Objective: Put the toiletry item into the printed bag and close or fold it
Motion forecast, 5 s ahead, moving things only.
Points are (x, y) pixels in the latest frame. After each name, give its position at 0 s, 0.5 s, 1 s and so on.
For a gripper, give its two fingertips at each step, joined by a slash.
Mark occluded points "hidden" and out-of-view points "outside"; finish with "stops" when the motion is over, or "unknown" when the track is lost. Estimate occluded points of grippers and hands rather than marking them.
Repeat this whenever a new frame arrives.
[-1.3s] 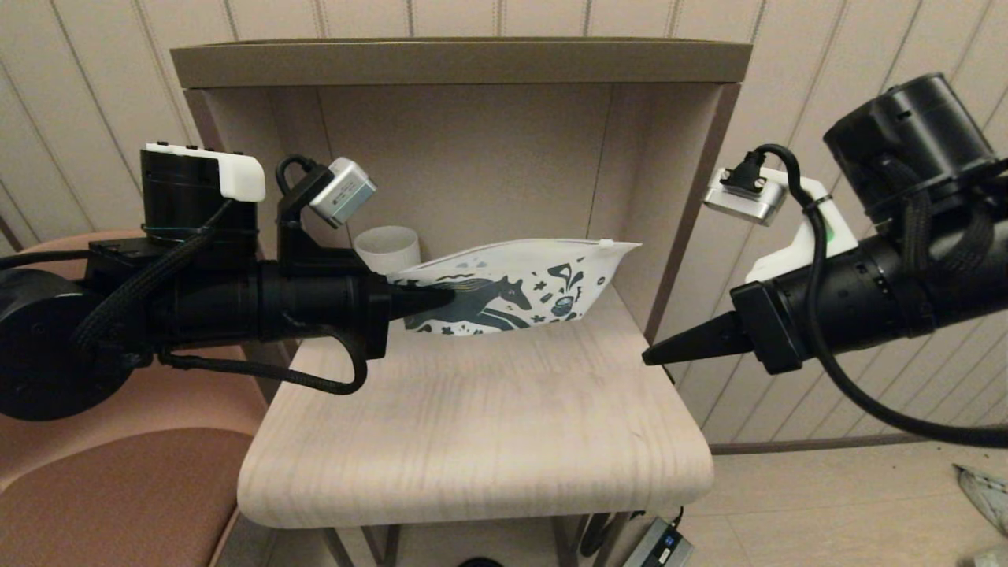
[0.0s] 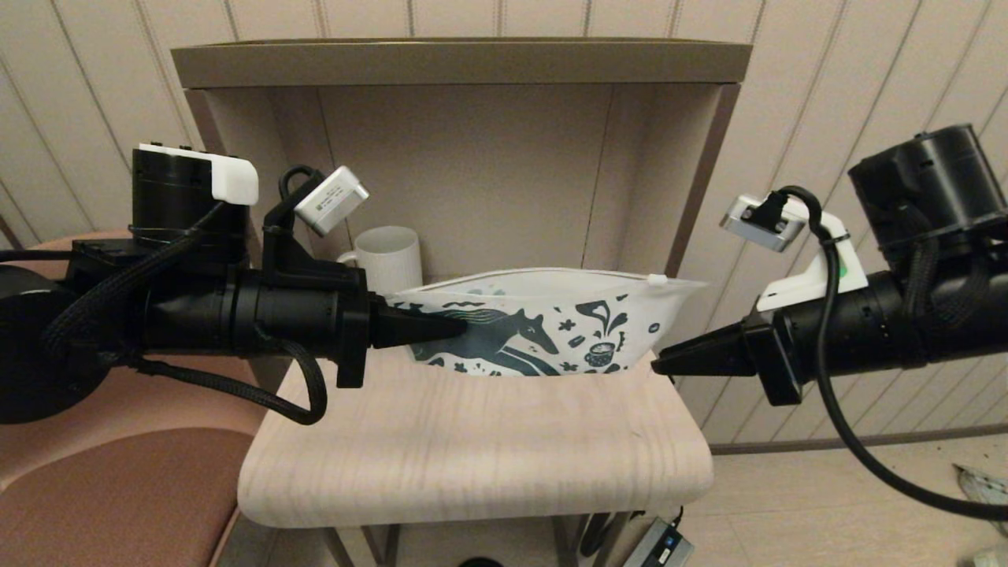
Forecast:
white zip bag with horse print: (532, 323) (542, 337) (553, 351) (561, 366) (563, 386) (564, 405) (562, 403) (562, 403) (558, 402) stops
robot's left gripper: (465, 319)/(465, 320) (468, 325)/(469, 326) (475, 359)/(475, 360) (470, 362)/(470, 363) (476, 396)/(476, 397) (476, 393)/(476, 394) (477, 393)/(477, 395) (477, 393)/(477, 394) (477, 393)/(477, 395) (476, 393)/(477, 395) (475, 397)/(476, 406)
robot's right gripper: (658, 367)/(665, 358) (648, 382)/(671, 350) (649, 396)/(661, 341) (650, 437)/(651, 362) (648, 446)/(648, 367) (636, 447)/(639, 371) (634, 447)/(637, 371) (634, 445)/(637, 370) (628, 418)/(632, 370) (628, 397)/(629, 395) (627, 399)/(627, 396)

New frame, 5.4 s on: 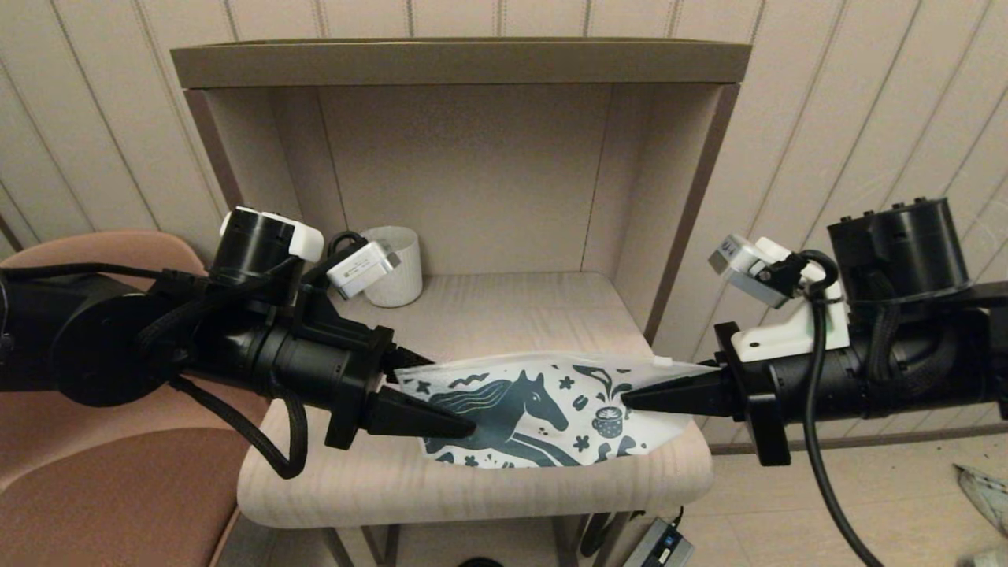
white zip bag with horse print: (551, 408) (540, 424) (529, 439) (524, 442) (518, 445) (513, 447) (514, 447) (515, 446) (517, 442) (523, 427) (530, 416)
robot's left gripper: (473, 384)/(476, 424) (474, 342)/(484, 400) (550, 325)/(588, 401) (588, 331)/(640, 414) (594, 334)/(650, 420) (598, 341)/(658, 429) (601, 341)/(662, 431) (610, 356)/(645, 408) (624, 382)/(626, 386) (621, 389)/(623, 393) (597, 368)/(599, 372)
robot's right gripper: (626, 403)/(626, 400) (614, 423)/(614, 420) (609, 425)/(609, 422) (595, 431)/(596, 428) (594, 432)/(594, 429) (593, 432)/(593, 429) (593, 432)/(593, 429) (592, 433)/(592, 430) (592, 432)/(592, 429) (595, 423)/(596, 420) (601, 416)/(602, 414)

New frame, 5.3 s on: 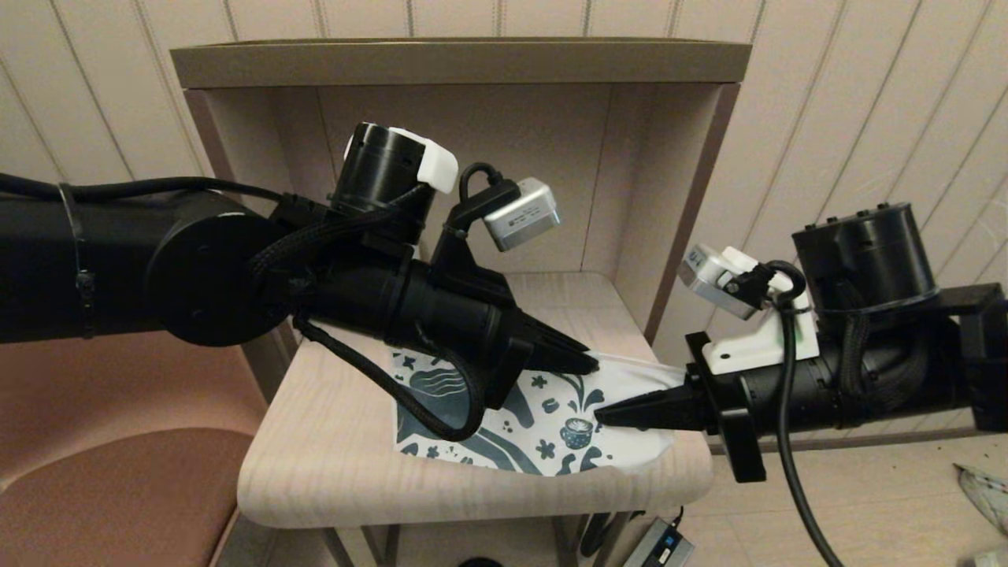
white zip bag with horse print: (537, 409) (553, 409) (568, 406) (575, 401) (580, 398) (584, 398) (585, 392) (582, 375) (580, 358) (574, 358) (571, 355)
robot's left gripper: (587, 349)/(590, 352) (569, 356)/(571, 359) (552, 346)/(553, 349) (517, 335)/(518, 338) (484, 331)/(485, 334) (458, 334)/(459, 336) (451, 335)/(454, 340) (454, 301)/(474, 342) (395, 280)/(419, 322) (375, 283)/(394, 317) (385, 291)/(386, 292)
robot's right gripper: (603, 420)/(603, 417) (615, 413)/(615, 410) (625, 409)/(625, 406) (632, 405)/(632, 402) (638, 402)/(638, 398) (641, 401)/(641, 397) (641, 401)/(641, 397) (638, 402)/(638, 398) (632, 368)/(633, 366) (620, 368)/(620, 367) (616, 369)/(618, 363)

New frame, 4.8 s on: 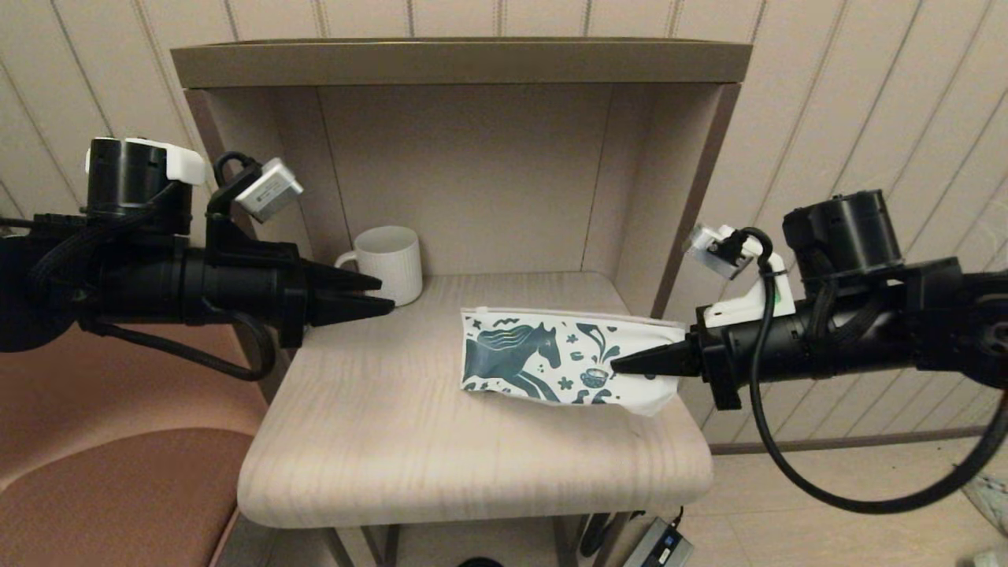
white zip bag with horse print: (570, 358) (573, 352) (575, 347) (579, 353) (585, 366) (590, 379) stops
robot's left gripper: (380, 281)/(392, 300) (386, 291)/(387, 292) (386, 289)/(386, 290) (386, 290)/(387, 291) (386, 291)/(387, 292) (384, 283)/(385, 284) (316, 291)/(317, 293) outside outside outside outside
robot's right gripper: (617, 368)/(617, 366) (616, 361)/(616, 360) (624, 352)/(625, 350) (622, 359)/(625, 353) (615, 364)/(631, 339) (617, 334)/(641, 310) (705, 324)/(707, 321) (985, 527)/(985, 523) outside outside outside

